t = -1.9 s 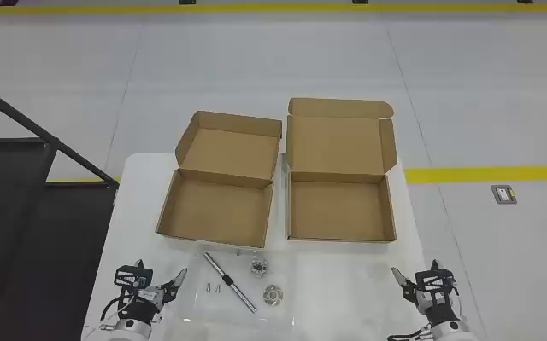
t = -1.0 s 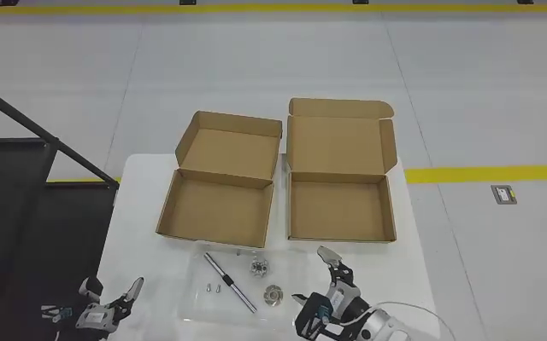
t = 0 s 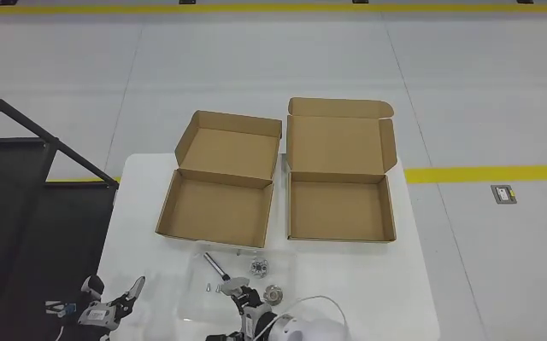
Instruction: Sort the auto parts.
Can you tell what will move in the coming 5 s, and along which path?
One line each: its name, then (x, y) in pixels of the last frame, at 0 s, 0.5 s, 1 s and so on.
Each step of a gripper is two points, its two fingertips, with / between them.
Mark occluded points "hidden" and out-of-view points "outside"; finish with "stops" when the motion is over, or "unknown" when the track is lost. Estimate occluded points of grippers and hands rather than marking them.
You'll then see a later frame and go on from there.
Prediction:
metal cylindrical hub: (259, 268) (259, 268) (259, 268) (259, 268) (258, 268) (248, 265) (243, 258) (256, 215) (302, 182) (304, 161) hidden
robot's right gripper: (230, 339)/(229, 277) (230, 334)/(234, 271) (235, 313)/(248, 256) (246, 304)/(261, 252) (247, 297)/(263, 252) (241, 281)/(248, 259) (237, 267)/(248, 242) (248, 223)/(265, 203) (304, 193)/(309, 171) (298, 167)/(316, 153) (322, 193)/(339, 185)

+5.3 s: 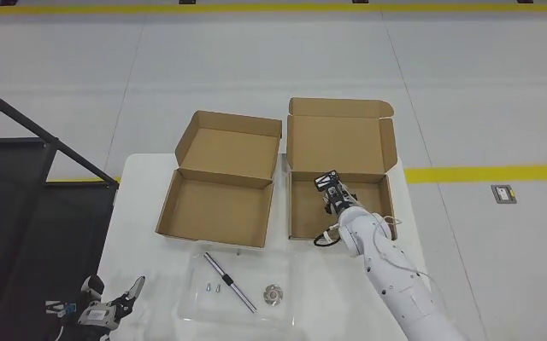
round metal flange: (273, 295) (273, 295) (273, 295) (273, 295) (273, 295) (273, 295) (273, 295) (278, 274) (286, 240) (306, 234) (326, 229)
robot's right gripper: (325, 198)/(342, 191) (313, 201)/(353, 184) (263, 287)/(288, 234) (259, 299)/(280, 243) (261, 311)/(274, 258) (268, 317)/(277, 268) (270, 307)/(274, 283) (259, 285)/(261, 278) (280, 243)/(284, 234) (314, 227)/(319, 222) (330, 226)/(336, 222)

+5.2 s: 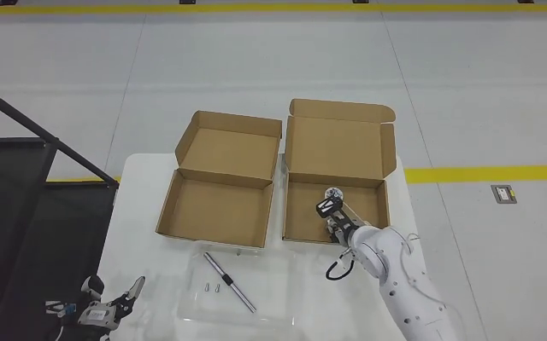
robot's left gripper: (93, 277)/(147, 278) (93, 277)/(147, 278) (99, 260)/(158, 278) (153, 248)/(188, 298) (162, 246)/(192, 297) (208, 257)/(189, 306) (217, 267)/(191, 314) (233, 259)/(204, 299) (234, 270)/(213, 293) (238, 270)/(219, 290) (239, 271)/(224, 288)
robot's right gripper: (330, 226)/(335, 223) (322, 229)/(349, 215) (292, 253)/(328, 211) (281, 301)/(306, 243) (282, 300)/(309, 243) (306, 313)/(332, 254) (312, 323)/(334, 264) stops

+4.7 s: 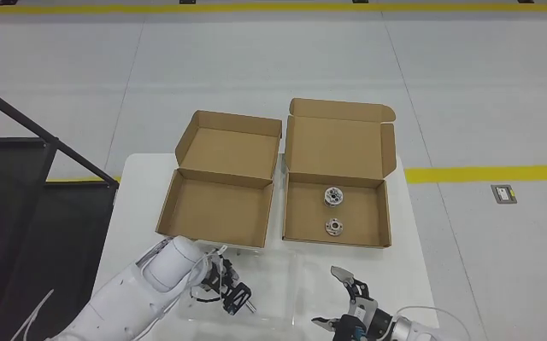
metal shaft with black band: (230, 282) (230, 282) (230, 273) (221, 246) (187, 220) (202, 211) (218, 208) (223, 209) stops
robot's left gripper: (238, 270)/(222, 288) (238, 273)/(225, 288) (235, 275)/(235, 276) (221, 234)/(221, 235) (193, 221)/(193, 222) (202, 202)/(202, 204) (220, 205)/(220, 206) (222, 195)/(224, 213) (231, 191)/(229, 220) (233, 235)/(215, 288) (225, 262)/(213, 295)

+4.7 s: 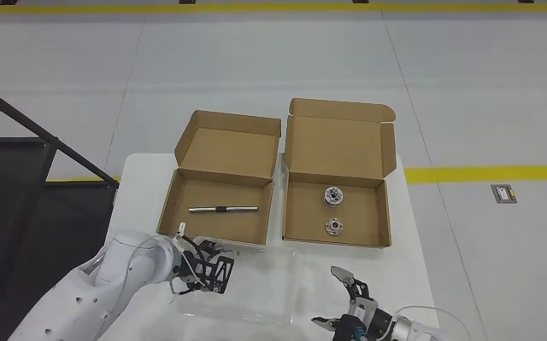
robot's left gripper: (231, 240)/(213, 292) (220, 268)/(212, 293) (215, 267)/(207, 293) (214, 265)/(207, 287) (215, 265)/(210, 281) (216, 273)/(215, 275) (228, 259)/(227, 260) (218, 229)/(218, 230) (211, 225)/(211, 226) (211, 209)/(211, 210) (212, 202)/(213, 202)

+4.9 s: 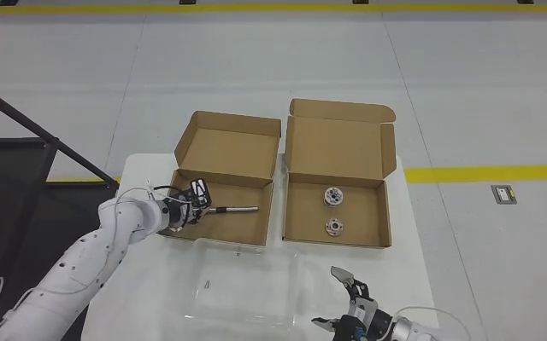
robot's left gripper: (210, 204)/(211, 204) (216, 197)/(217, 199) (214, 178)/(221, 199) (227, 193)/(228, 217) (228, 217)/(220, 266) (224, 217)/(215, 271) (241, 253)/(211, 299) (235, 264)/(200, 306) (232, 266)/(194, 302) (231, 268)/(199, 294) (228, 269)/(201, 290)

